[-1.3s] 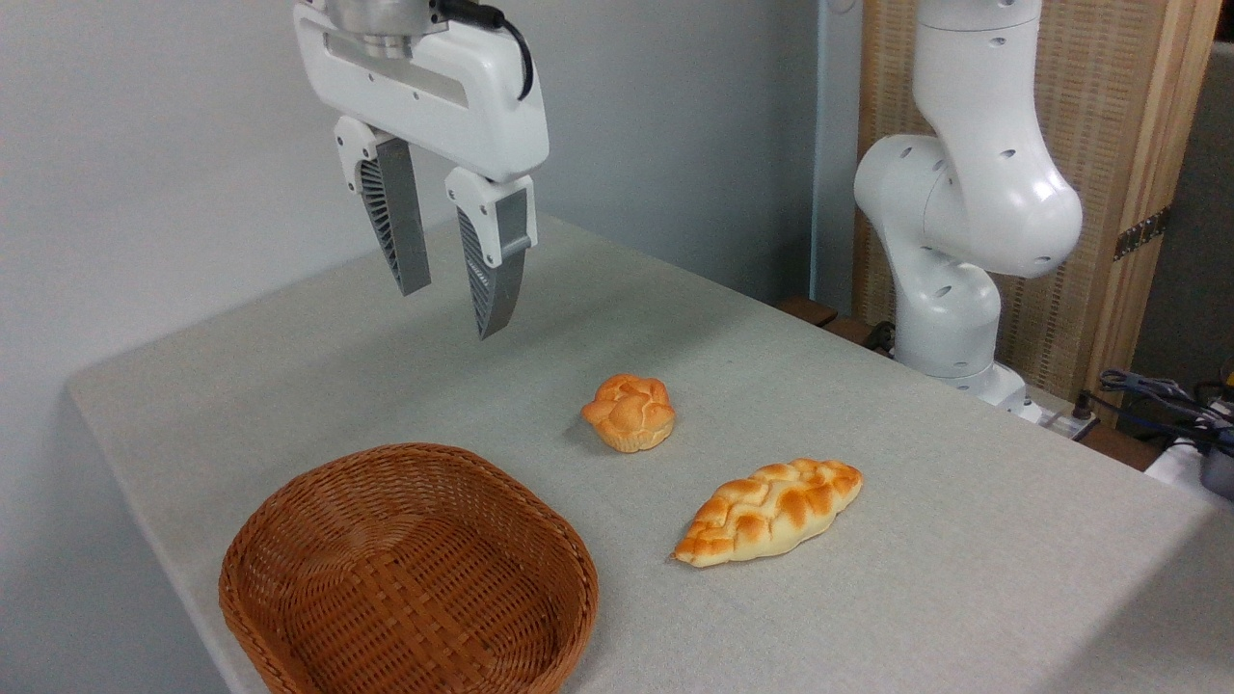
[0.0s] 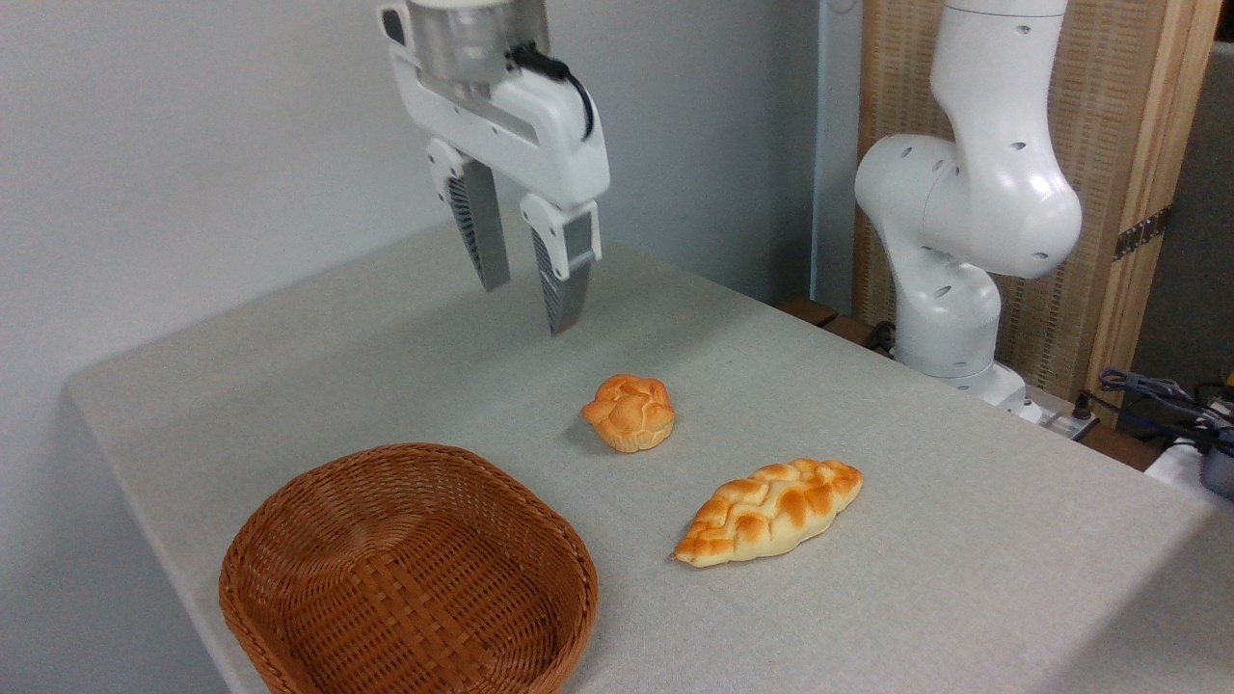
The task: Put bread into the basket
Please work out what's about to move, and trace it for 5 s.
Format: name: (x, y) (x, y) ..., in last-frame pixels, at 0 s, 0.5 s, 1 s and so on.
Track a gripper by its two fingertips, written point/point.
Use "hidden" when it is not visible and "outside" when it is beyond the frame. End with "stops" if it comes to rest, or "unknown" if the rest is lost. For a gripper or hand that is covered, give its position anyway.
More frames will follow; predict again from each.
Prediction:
round knotted bread roll: (629, 413) (629, 413) (633, 413) (639, 413) (636, 413) (623, 414) (565, 359) (413, 432) (404, 488) (408, 546) (449, 603)
white gripper with grey fingers: (497, 287)/(563, 332) (568, 347)/(624, 389) (596, 368)/(646, 409) (606, 379)/(656, 425) (609, 388)/(653, 426) (609, 391)/(630, 411) (550, 330)/(575, 351) (395, 395)/(422, 422) (372, 412)/(408, 452) (352, 426)/(398, 477) (352, 421)/(402, 476)

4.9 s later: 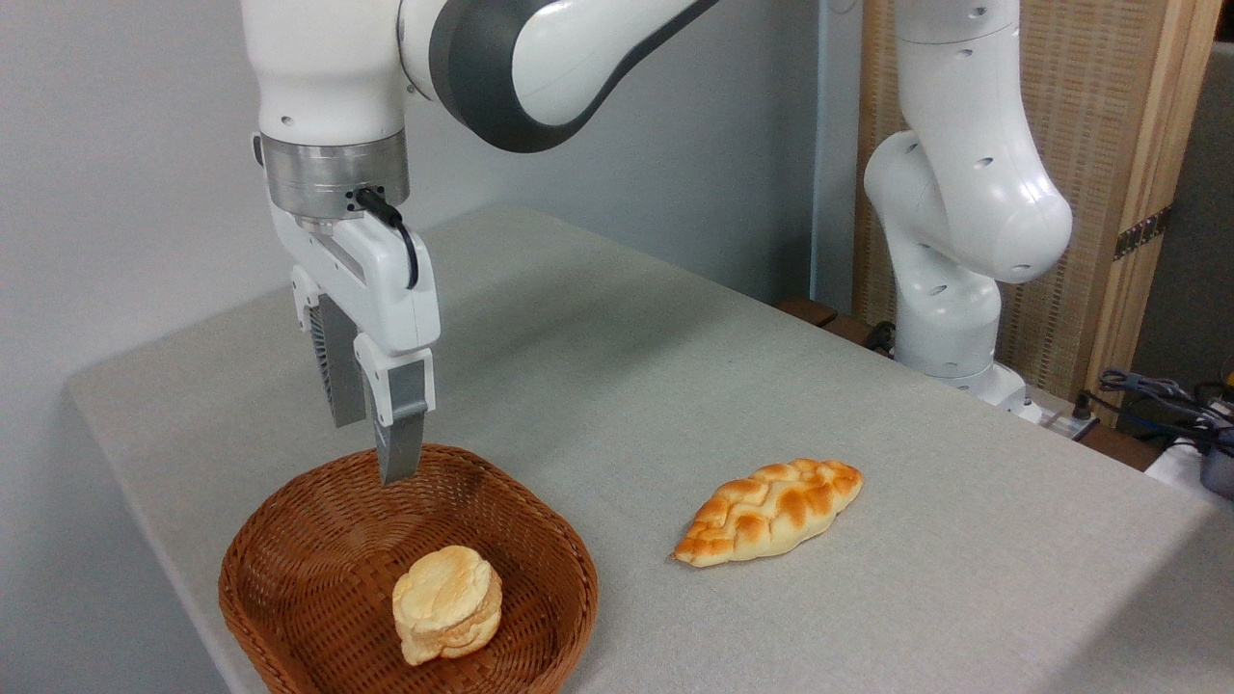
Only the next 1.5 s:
white gripper with grey fingers: (349, 424)/(399, 478) (400, 383)/(455, 436) (469, 327)/(534, 377) (474, 314)/(544, 364)

